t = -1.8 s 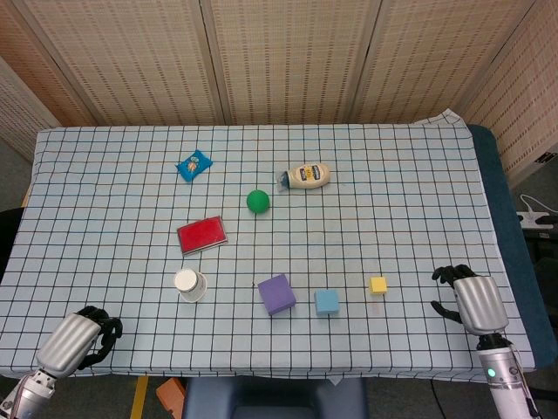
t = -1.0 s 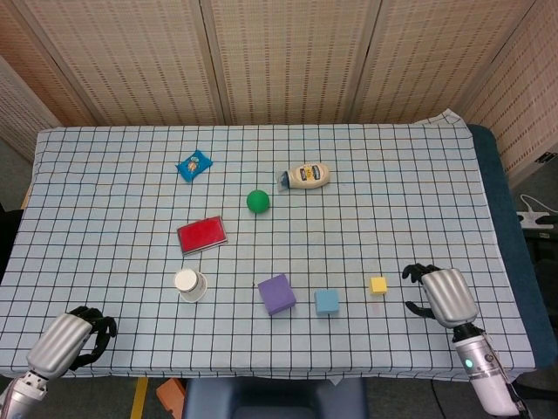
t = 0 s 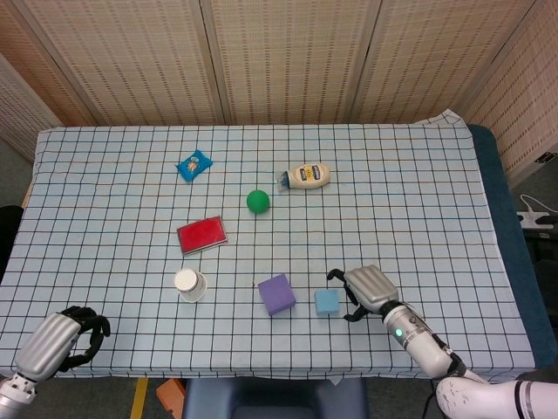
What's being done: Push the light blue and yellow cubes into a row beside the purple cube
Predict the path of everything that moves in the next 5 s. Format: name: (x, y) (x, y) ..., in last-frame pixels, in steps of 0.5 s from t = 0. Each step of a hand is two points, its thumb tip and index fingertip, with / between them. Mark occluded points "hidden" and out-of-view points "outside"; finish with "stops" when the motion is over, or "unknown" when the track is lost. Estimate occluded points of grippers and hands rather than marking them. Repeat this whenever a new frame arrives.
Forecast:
light blue cube: (327, 302) (327, 302) (329, 305) (322, 291) (307, 285) (304, 285) (303, 288) (301, 291) (297, 294) (294, 295) (292, 295)
right robot hand: (344, 317)/(329, 278) (338, 322)/(323, 287) (338, 318)/(330, 292) (330, 304)/(324, 278) (316, 297)/(310, 271) (312, 297)/(306, 272) (311, 299)/(305, 275) (310, 303)/(303, 278) (306, 305)/(298, 281) (303, 307)/(294, 283) (301, 307)/(292, 283)

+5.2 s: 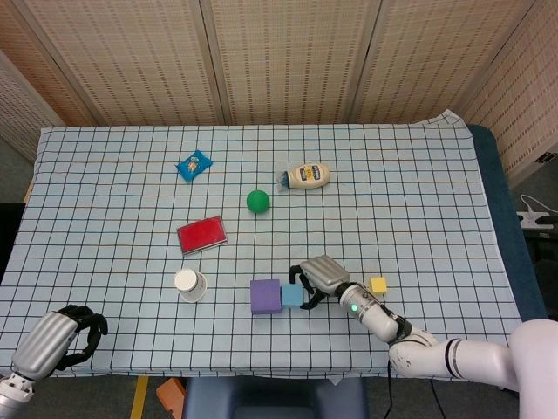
right robot hand: (301, 306)/(292, 283) (305, 306)/(289, 275) (310, 292)/(299, 278) (310, 287)/(302, 291) (308, 291)/(297, 292) (333, 292)/(323, 272) (372, 298)/(356, 260) (382, 301)/(370, 269) (385, 302)/(375, 273) (385, 302)/(377, 278) (384, 299)/(379, 282)

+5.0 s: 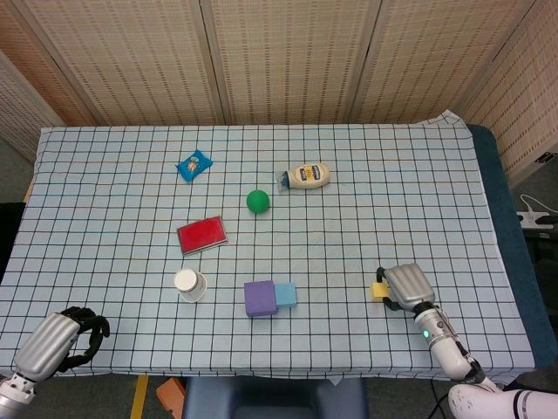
yellow cube: (380, 291) (364, 290) (334, 293) (317, 293) (308, 292) (304, 291) stops
right robot hand: (384, 299)/(379, 282) (370, 297)/(364, 280) (340, 300)/(332, 285) (323, 300)/(315, 284) (314, 298)/(306, 282) (309, 297)/(302, 282) (308, 298)/(299, 281) (310, 299)/(298, 278) (318, 302)/(310, 285) (323, 298)/(319, 295) (319, 302)/(313, 295)

